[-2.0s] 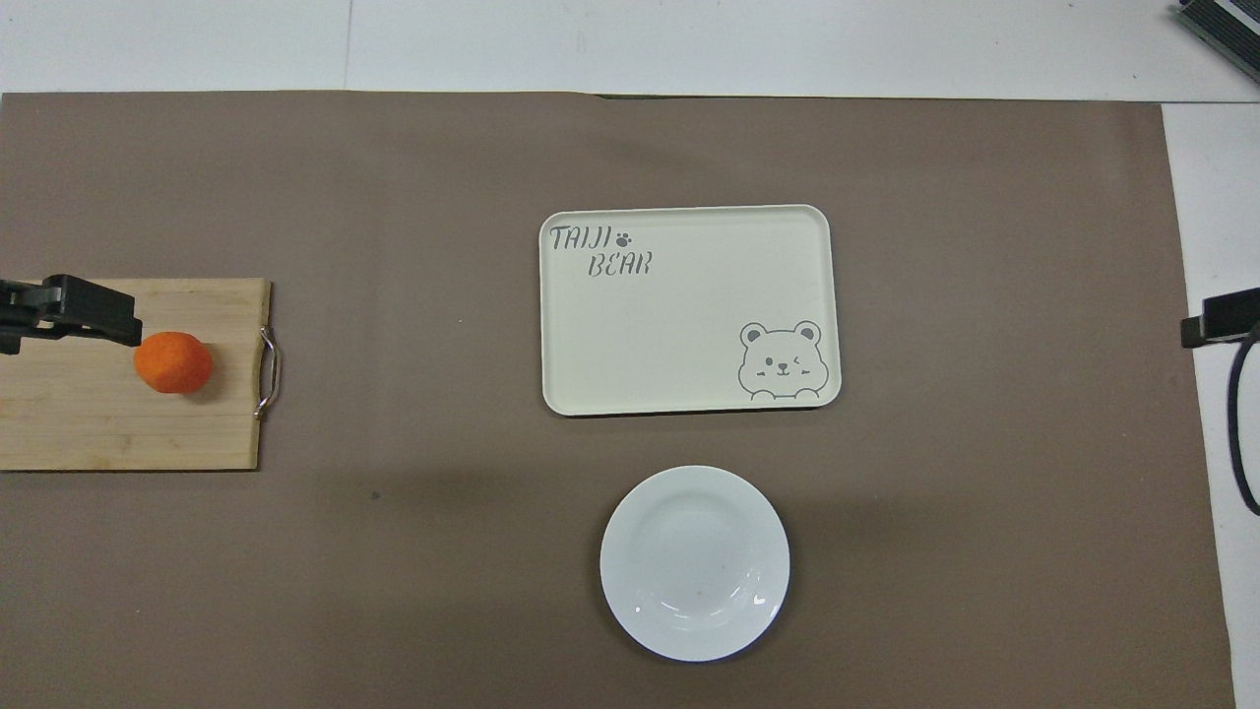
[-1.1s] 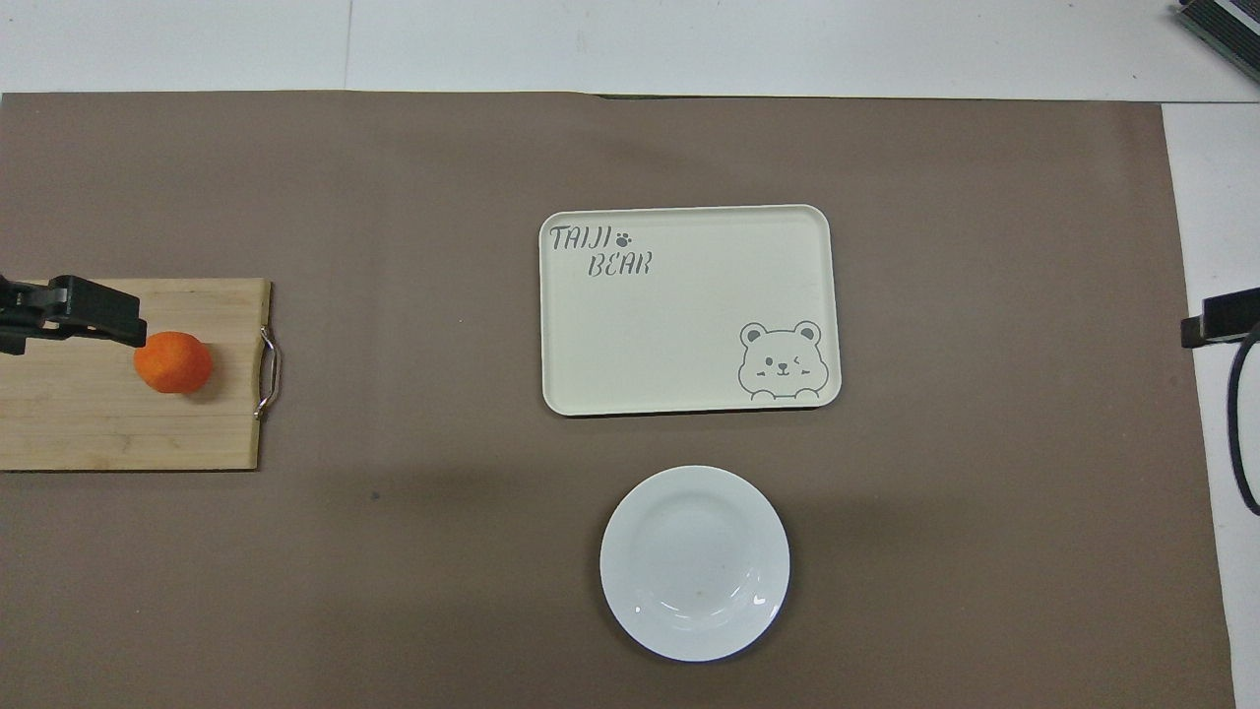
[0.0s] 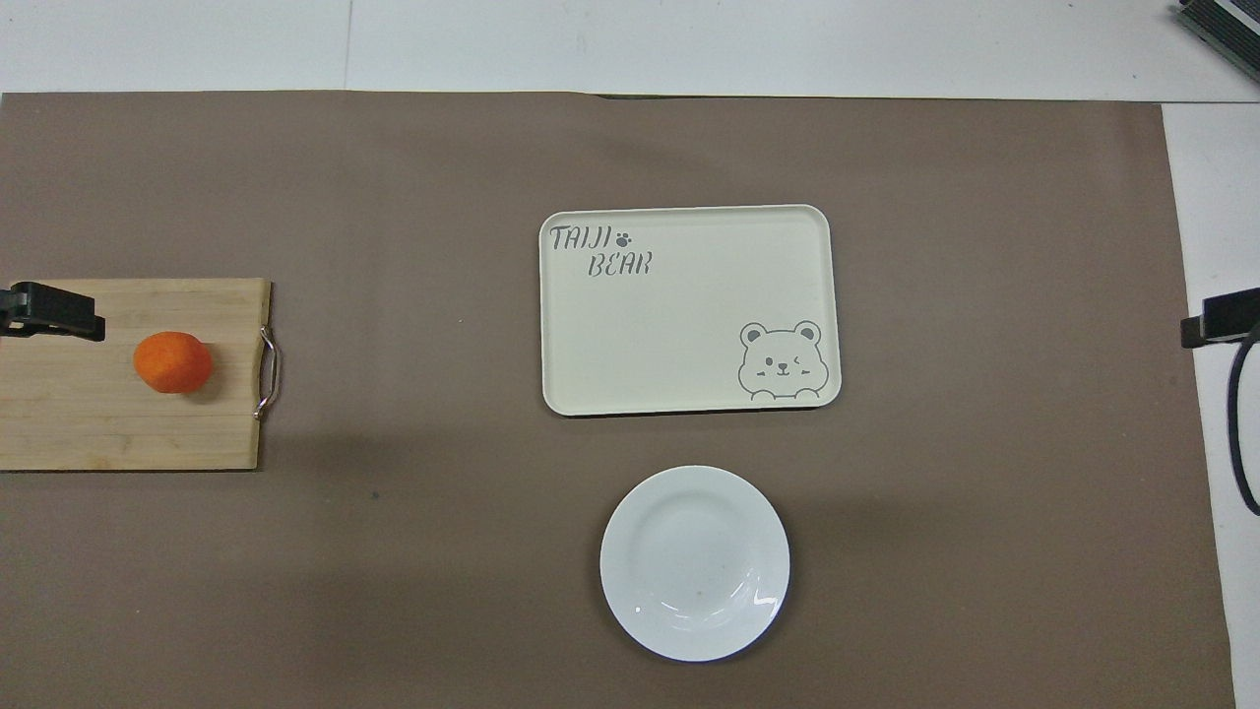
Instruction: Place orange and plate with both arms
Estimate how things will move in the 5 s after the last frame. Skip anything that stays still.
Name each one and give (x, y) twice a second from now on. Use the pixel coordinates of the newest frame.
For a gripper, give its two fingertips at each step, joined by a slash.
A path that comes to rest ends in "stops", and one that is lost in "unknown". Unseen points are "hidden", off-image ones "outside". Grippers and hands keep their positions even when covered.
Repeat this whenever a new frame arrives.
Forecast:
orange: (173, 362) (173, 362) (173, 362) (173, 362) (173, 363) (171, 364) (154, 340) (152, 312) (189, 321) (291, 358) (417, 402)
robot's left gripper: (92, 327)/outside (131, 320)/(42, 331) (169, 324)/(89, 334) (191, 341)/(115, 351) (197, 354)/(125, 367) (205, 369)/(150, 380) (193, 345)/(136, 356) (197, 315)/(133, 328) (224, 324)/(149, 331) (335, 384)/(262, 362) (469, 437)/(407, 392)

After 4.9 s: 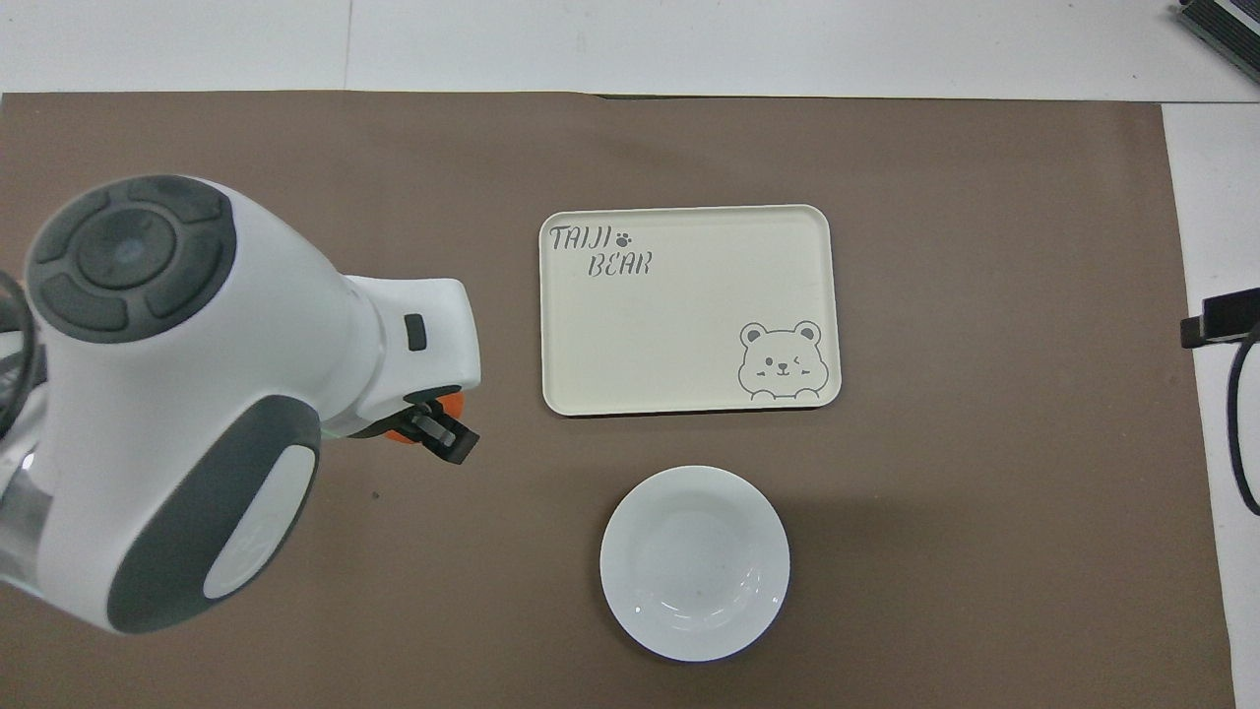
orange: (417, 402) hidden hidden hidden hidden (689, 563) (688, 575) (679, 593) stops
robot's left gripper: (444, 430)/(381, 387) (576, 482)/(526, 432) (646, 532)/(608, 481) (678, 549)/(643, 499) (703, 576)/(666, 513) (637, 519)/(589, 458) (498, 391)/(432, 346) (344, 313)/(262, 284) (242, 294)/(154, 278) (205, 293)/(115, 281) (213, 307)/(124, 299)
robot's right gripper: outside/(1198, 332) outside/(1198, 332) outside/(1197, 332) outside/(1197, 332) outside/(1198, 332) outside/(1197, 332) outside/(1198, 332) outside/(1198, 332) outside/(1194, 340) (1226, 368)/(1126, 363) (1017, 400)/(958, 390)

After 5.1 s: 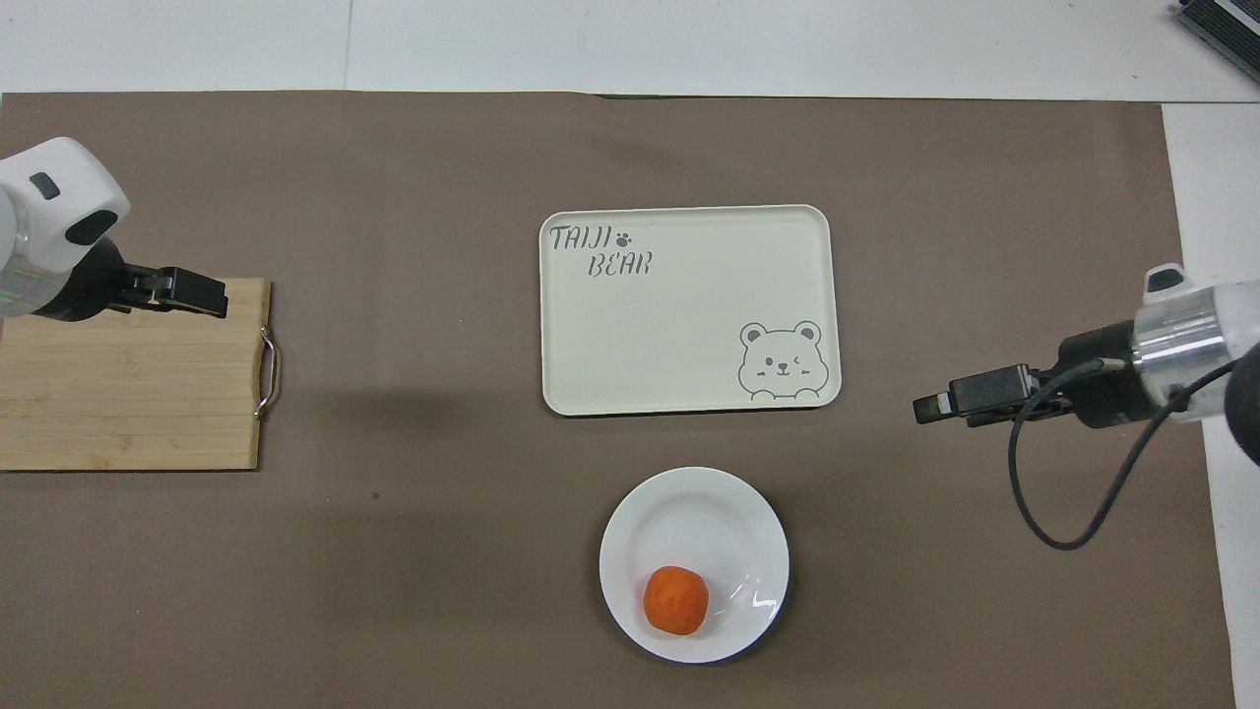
orange: (675, 599) (675, 599) (675, 599) (675, 599) (675, 599) (674, 600) (670, 590) (657, 537) (642, 422) (649, 304) (648, 309)
white round plate: (695, 563) (695, 563) (695, 563) (695, 563) (695, 563) (692, 563) (689, 554) (679, 502) (669, 392) (677, 278) (674, 284)
robot's left gripper: (216, 305)/(126, 301) (207, 288)/(113, 290) (162, 273)/(61, 278) (117, 287)/(5, 291) (118, 293)/(7, 292) stops
robot's right gripper: (979, 412)/(929, 406) (862, 474)/(826, 479) (818, 518)/(789, 528) (777, 544)/(747, 551) (777, 557)/(747, 564) (758, 569)/(747, 572) (754, 561)/(753, 562) (747, 524)/(745, 524) (731, 417)/(730, 416) (744, 300)/(742, 298) (735, 309)/(733, 308)

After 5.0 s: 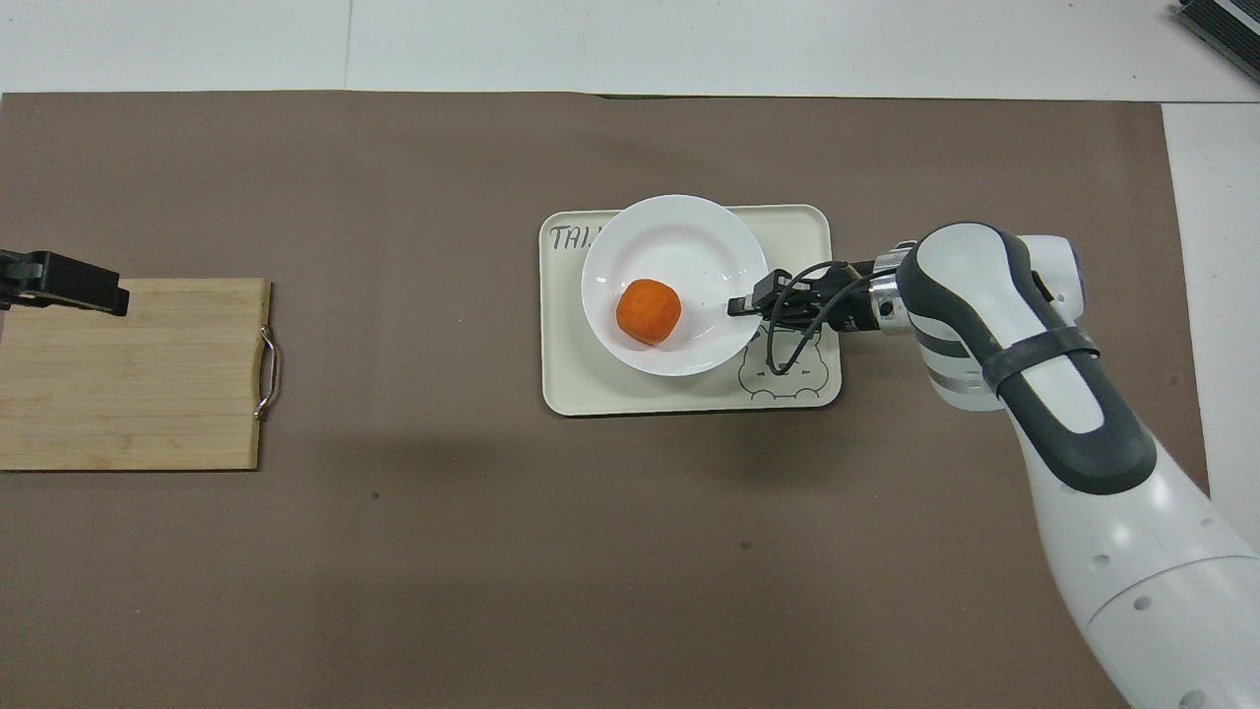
robot's right gripper: (736, 311)/(734, 309) (731, 331)/(730, 330) (757, 335)/(727, 320) (859, 310)/(809, 300) (982, 337)/(917, 336) (1101, 368)/(1027, 364) (1206, 366)/(1110, 354) outside/(1199, 357) outside/(1188, 387) outside/(1187, 378) outside/(1171, 349)

